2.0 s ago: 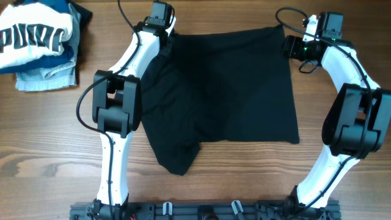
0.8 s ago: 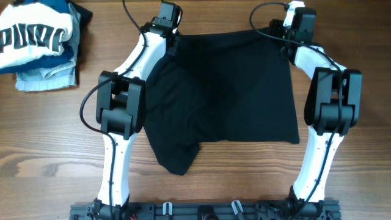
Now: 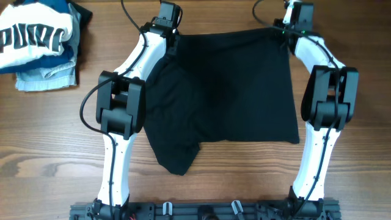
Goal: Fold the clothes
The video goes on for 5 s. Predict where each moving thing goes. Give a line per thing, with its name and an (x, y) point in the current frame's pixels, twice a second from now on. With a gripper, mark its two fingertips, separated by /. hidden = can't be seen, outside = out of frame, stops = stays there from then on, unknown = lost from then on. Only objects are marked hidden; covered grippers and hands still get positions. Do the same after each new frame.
black t-shirt: (218, 94) (216, 94) (214, 96) (211, 103) (209, 107) stops
robot's left gripper: (160, 42)/(160, 42) (153, 31)/(154, 31) (151, 40)/(151, 40) (140, 54)/(141, 54) (140, 73)/(140, 73) (142, 93)/(142, 93) (129, 85)/(153, 86) (141, 108)/(166, 98) (166, 153)/(182, 144) (178, 171)/(197, 167) (173, 161)/(173, 161)
robot's right gripper: (278, 25)/(279, 25) (284, 22)/(284, 22) (284, 31)/(284, 31) (287, 49)/(288, 49) (288, 66)/(288, 66) (283, 79)/(283, 79) (282, 65)/(302, 68) (291, 86)/(321, 102) (283, 105)/(308, 122) (281, 101)/(307, 117) (275, 118)/(296, 131)

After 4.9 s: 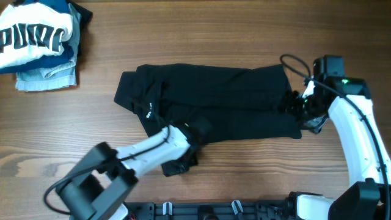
black t-shirt: (208, 106) (207, 103) (206, 101) (206, 106) (203, 100) (200, 97) (199, 97) (199, 97) (228, 96) (225, 95) (219, 95)
robot's left gripper: (177, 171)/(177, 171) (165, 138)/(165, 138) (163, 138)/(163, 138) (157, 134)/(157, 134) (152, 98)/(152, 98) (151, 87)/(152, 87) (129, 86)/(157, 78) (85, 91)/(110, 74) (86, 96)/(112, 78) (87, 97)/(113, 81) (89, 97)/(115, 81)
robot's right gripper: (277, 111)/(299, 123) (279, 127)/(291, 137) (286, 134)/(286, 135) (285, 138)/(285, 138) (287, 99)/(287, 99) (282, 95)/(283, 95) (273, 90)/(298, 99) (275, 96)/(298, 101) (310, 97)/(310, 97) (292, 81)/(293, 82) (239, 82)/(256, 84)

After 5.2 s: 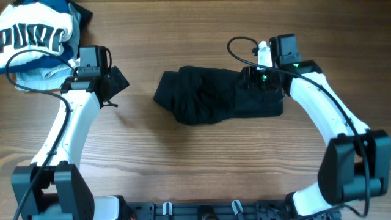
black t-shirt: (218, 95) (218, 95) (219, 95) (212, 94) (205, 93) (211, 94) (219, 96) (218, 97) stops
robot's left gripper: (89, 97)/(115, 80) (132, 96)/(155, 90) (157, 94)/(175, 94) (163, 97)/(163, 97) (149, 87)/(149, 87) (204, 77)/(204, 77) (235, 79)/(235, 79) (231, 65)/(253, 70) (145, 31)/(173, 24) (124, 54)/(152, 42) (123, 54)/(151, 42)
robot's right gripper: (237, 80)/(249, 82) (251, 74)/(269, 76) (252, 74)/(270, 75) (259, 74)/(262, 74) (243, 93)/(243, 93) (239, 92)/(239, 92) (237, 89)/(237, 89) (294, 42)/(294, 42) (262, 54)/(269, 54) (210, 91)/(224, 82) (212, 92)/(229, 79)

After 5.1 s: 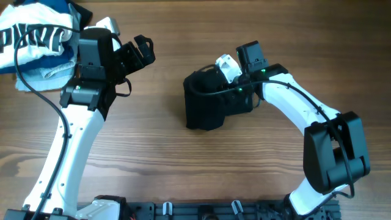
black t-shirt: (216, 99) (225, 92) (232, 86) (235, 86) (235, 86) (234, 87) (236, 90) stops
robot's left gripper: (123, 54)/(151, 42) (123, 54)/(151, 42) (122, 55)/(150, 42) (124, 57)/(151, 44) (124, 55)/(151, 43) (124, 55)/(151, 43) (124, 55)/(151, 43) (123, 55)/(151, 44) (123, 55)/(151, 44) (123, 55)/(152, 45) (179, 63)/(204, 70)
robot's right gripper: (215, 97)/(230, 84) (223, 87)/(224, 87) (259, 73)/(259, 73) (245, 72)/(265, 68) (226, 79)/(238, 70) (233, 81)/(234, 81) (252, 113)/(259, 115) (252, 85)/(271, 89) (243, 69)/(244, 69) (233, 77)/(235, 77) (274, 39)/(297, 45)

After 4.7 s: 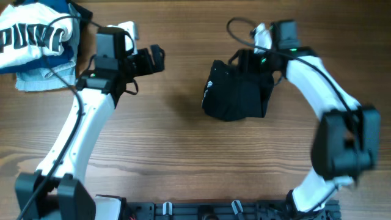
black t-shirt: (237, 91) (237, 91) (234, 91) (201, 81) (176, 74) (172, 72) (171, 71) (161, 66) (115, 44) (71, 25) (32, 23)
robot's left gripper: (136, 57)/(164, 53) (210, 73)/(233, 86) (228, 77)/(245, 98) (176, 65)/(197, 80) (167, 40)/(190, 57) (186, 69)/(208, 83) (181, 70)/(194, 78) (185, 69)/(185, 70) (136, 14)/(137, 14) outside outside
robot's right gripper: (231, 59)/(247, 61) (290, 43)/(313, 52) (291, 44)/(315, 54) (290, 51)/(313, 61) (290, 50)/(314, 60) stops

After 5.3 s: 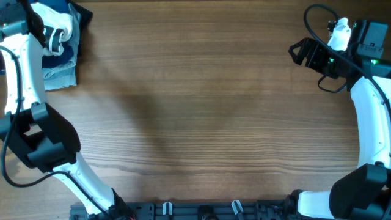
black t-shirt: (9, 21) (16, 29) (20, 32) (21, 32) (21, 32) (21, 32) (21, 32) (21, 32) (21, 32) (21, 32) hidden
robot's left gripper: outside (7, 4)/(10, 1) outside outside outside (3, 22)/outside (7, 30)/(47, 6) (7, 30)/(47, 6) (7, 30)/(47, 6) (7, 30)/(47, 6) (43, 26)/(80, 8)
robot's right gripper: (291, 49)/(315, 59) (290, 51)/(314, 61) (291, 50)/(314, 61) (310, 22)/(343, 27) (332, 40)/(379, 37) (311, 59)/(354, 51) (275, 111)/(307, 105) (282, 113)/(315, 111) (285, 112)/(318, 111) stops

